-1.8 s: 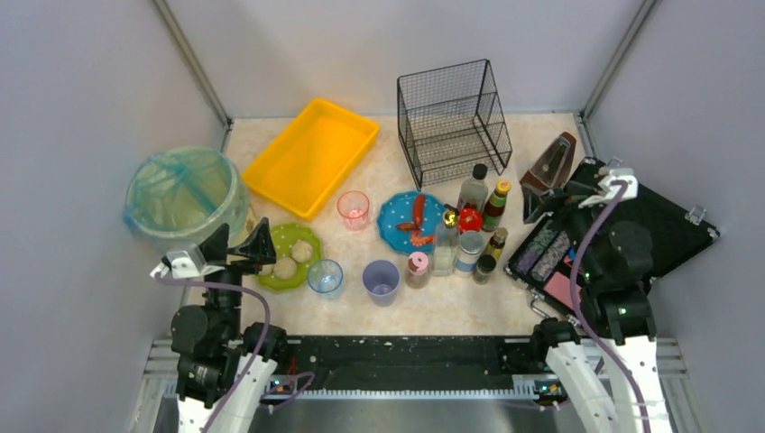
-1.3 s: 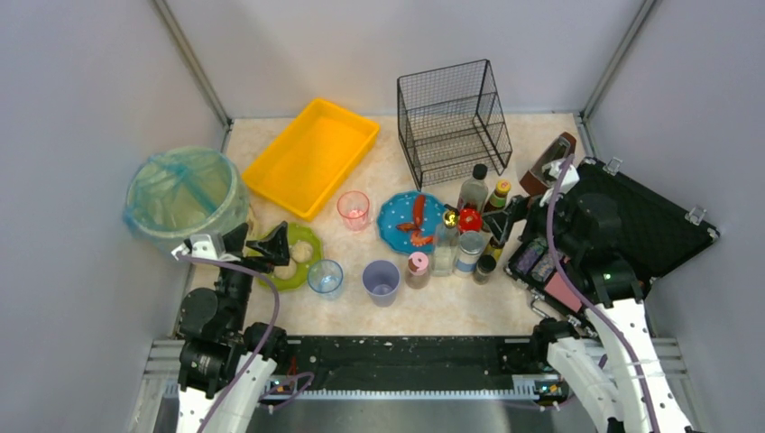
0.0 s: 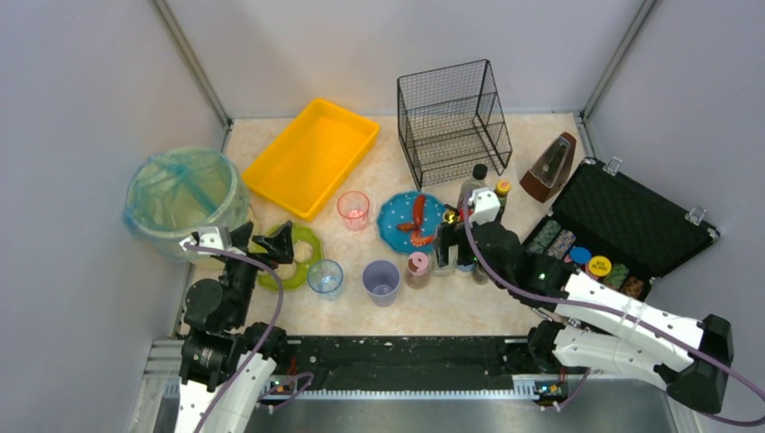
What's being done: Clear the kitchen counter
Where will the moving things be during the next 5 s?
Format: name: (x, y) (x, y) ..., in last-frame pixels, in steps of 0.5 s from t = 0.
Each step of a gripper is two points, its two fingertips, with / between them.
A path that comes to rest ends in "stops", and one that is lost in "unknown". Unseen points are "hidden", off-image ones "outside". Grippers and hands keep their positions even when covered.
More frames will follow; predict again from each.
clear glass bottle with gold spout: (446, 243) (446, 243) (446, 243) (444, 241) (440, 230) (438, 168) (447, 108) (460, 66) (471, 51) (474, 65) (476, 83)
robot's right gripper: (434, 240)/(468, 230) (430, 235)/(464, 230) (433, 235)/(459, 231) (433, 237)/(455, 232) (427, 226)/(449, 217) (429, 164)/(453, 155) (435, 97)/(458, 87) (451, 53)/(472, 44) (459, 38)/(479, 30) (467, 54)/(485, 48) (465, 78)/(483, 74)

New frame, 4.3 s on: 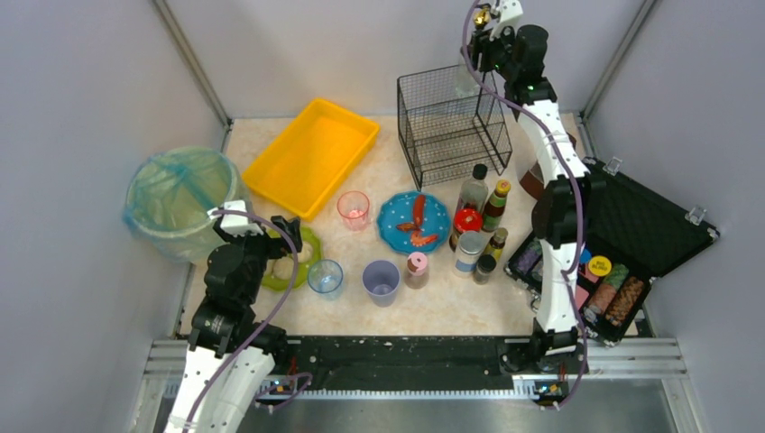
clear glass bottle with gold spout: (472, 57) (477, 81) (474, 86) stops
dark sauce bottle with black cap: (472, 194) (472, 194) (472, 194) (472, 194) (472, 194) (472, 194) (472, 194) (472, 194) (471, 194) (469, 186) (458, 125)
robot's left gripper: (260, 221)/(297, 217) (260, 221)/(297, 217) (260, 221)/(297, 217) (259, 221)/(296, 217) (251, 222)/(289, 219) (245, 224)/(282, 221) stops
robot's right gripper: (462, 48)/(481, 41) (468, 72)/(486, 67) (465, 78)/(482, 74) (459, 78)/(488, 71) (475, 66)/(510, 59) (486, 134)/(522, 124) (458, 181)/(490, 169) (460, 183)/(484, 176) (470, 179)/(480, 177) (469, 166)/(480, 163) (462, 98)/(473, 93)

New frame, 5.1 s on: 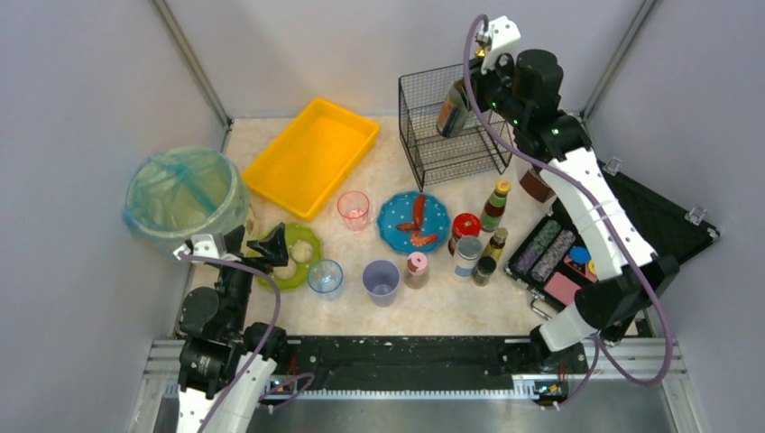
dark sauce bottle with black cap: (455, 106) (451, 63) (456, 76) (451, 96) stops
green-label sauce bottle with yellow cap: (495, 207) (495, 207) (495, 207) (495, 207) (495, 207) (495, 207) (495, 207) (495, 207) (493, 207) (493, 205) (495, 190)
robot's right gripper: (457, 82)/(468, 77) (451, 41)/(462, 36) (451, 60)/(461, 56) (443, 77)/(452, 74) (441, 74)/(465, 66) (457, 70)/(494, 59) (486, 139)/(526, 132) (485, 185)/(519, 183) (486, 195)/(509, 194) (492, 193)/(505, 192) (496, 175)/(509, 173)

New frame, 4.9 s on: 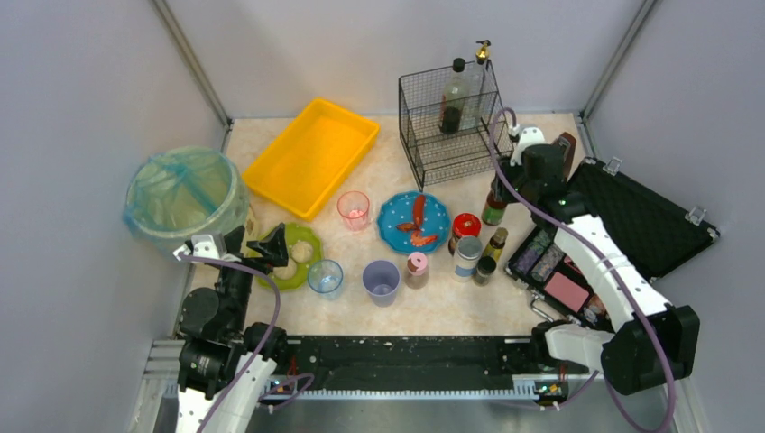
green-label sauce bottle with yellow cap: (497, 200) (480, 128) (452, 90) (432, 71) (425, 88) (427, 106) (432, 110) stops
robot's right gripper: (495, 183)/(509, 181) (477, 110)/(491, 106) (442, 79)/(455, 74) (421, 40)/(433, 35) (414, 74)/(425, 69) (417, 97)/(427, 93) (411, 97)/(436, 88) (421, 96)/(451, 84) (460, 155)/(494, 142) (472, 205)/(505, 195) (456, 253)/(484, 239)

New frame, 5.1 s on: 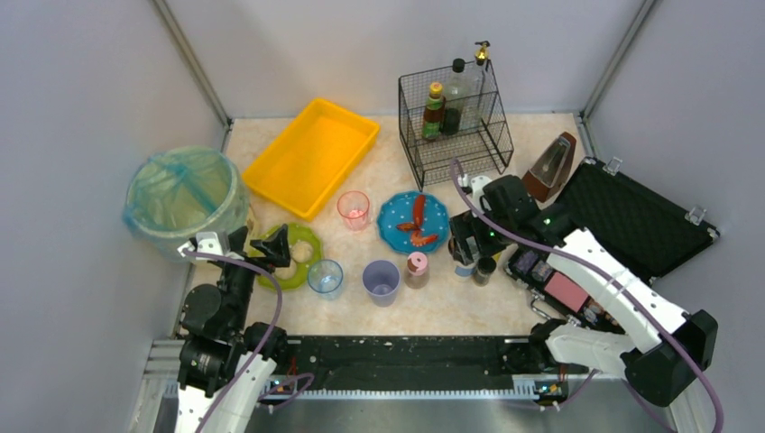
blue-label jar with silver lid: (467, 257) (466, 260) (465, 263) (455, 250) (442, 200) (458, 133) (482, 104) (484, 120) stops
robot's right gripper: (455, 256)/(483, 242) (454, 255)/(481, 242) (457, 257)/(477, 248) (450, 259)/(469, 248) (436, 199)/(455, 186) (455, 120)/(477, 111) (475, 103)/(497, 97) (475, 115)/(495, 110) (474, 114)/(497, 109) (476, 111)/(509, 107) (490, 163)/(526, 161)

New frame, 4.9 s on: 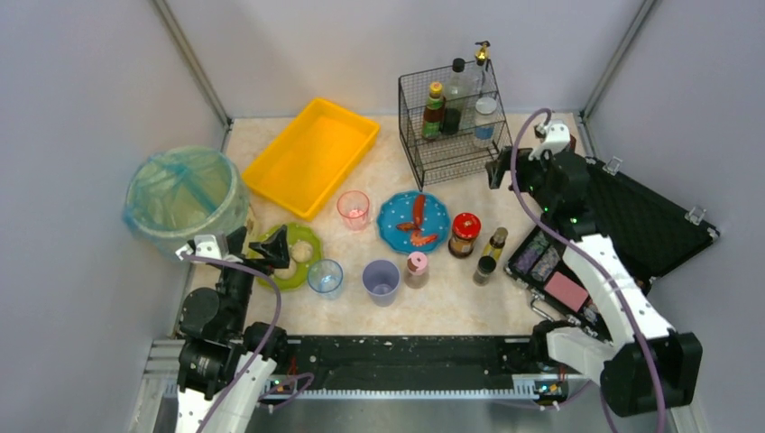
jar with red lid: (464, 236) (464, 236) (464, 236) (464, 236) (464, 236) (463, 233) (461, 210) (460, 143) (462, 105) (455, 123) (458, 132)
robot's right gripper: (488, 163)/(524, 160) (483, 200)/(517, 200) (465, 222)/(500, 214) (452, 230)/(485, 217) (451, 235)/(480, 223) (454, 237)/(476, 227) (451, 207)/(474, 196) (448, 141)/(473, 130) (451, 103)/(475, 93) (445, 120)/(466, 111) (448, 126)/(469, 119)

